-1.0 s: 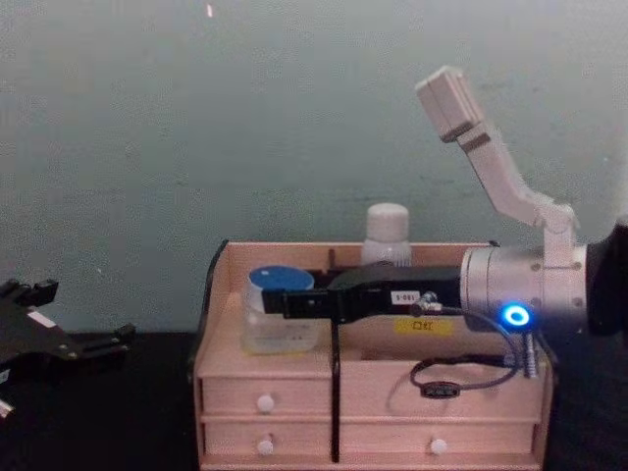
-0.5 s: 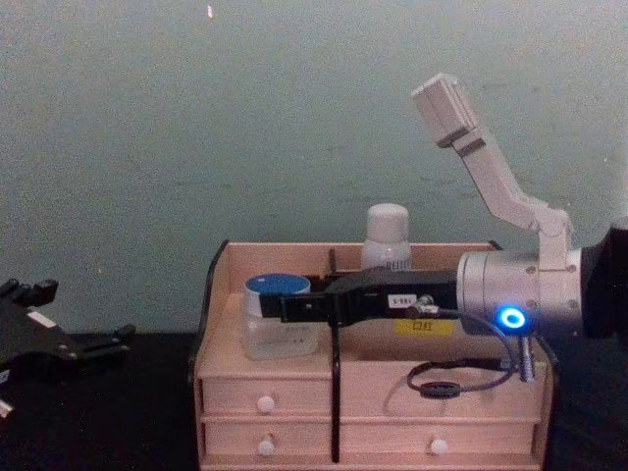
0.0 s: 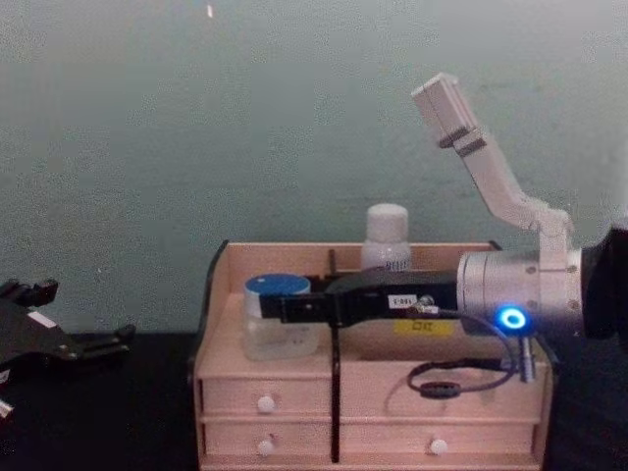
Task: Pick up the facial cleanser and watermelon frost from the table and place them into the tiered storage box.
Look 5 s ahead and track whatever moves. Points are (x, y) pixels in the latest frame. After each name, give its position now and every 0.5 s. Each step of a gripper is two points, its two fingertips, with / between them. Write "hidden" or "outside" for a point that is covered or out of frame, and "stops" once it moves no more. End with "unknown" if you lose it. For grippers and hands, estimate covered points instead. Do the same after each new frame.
robot's right gripper: (267, 306)/(301, 288) (261, 311)/(309, 285) (261, 311)/(309, 285) (260, 293)/(310, 266) (268, 262)/(318, 236) (346, 292)/(389, 255) (471, 304)/(519, 265) outside (626, 358)/outside stops

